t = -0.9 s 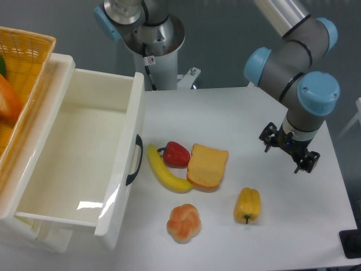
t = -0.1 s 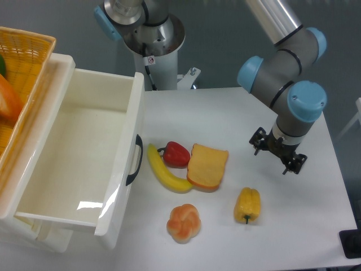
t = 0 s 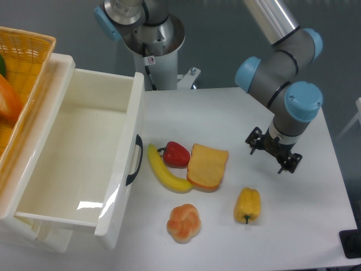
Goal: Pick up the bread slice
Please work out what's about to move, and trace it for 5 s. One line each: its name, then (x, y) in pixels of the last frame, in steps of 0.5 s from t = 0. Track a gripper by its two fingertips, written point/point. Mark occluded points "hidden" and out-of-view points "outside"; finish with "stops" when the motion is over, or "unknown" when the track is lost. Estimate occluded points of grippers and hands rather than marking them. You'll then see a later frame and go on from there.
bread slice: (207, 167) (207, 167) (207, 167) (207, 167) (207, 167) (207, 167) (205, 166) (204, 166) (202, 165) (224, 176) (253, 182)
gripper: (281, 170)/(255, 153) (260, 167)/(236, 151) (243, 170)/(219, 154) (231, 166)/(211, 152) (227, 166)/(211, 155) (232, 166)/(215, 154) (231, 167)/(213, 155) (225, 165)/(214, 158) (220, 162)/(220, 162) (237, 169)/(237, 169) (272, 174)/(272, 174)

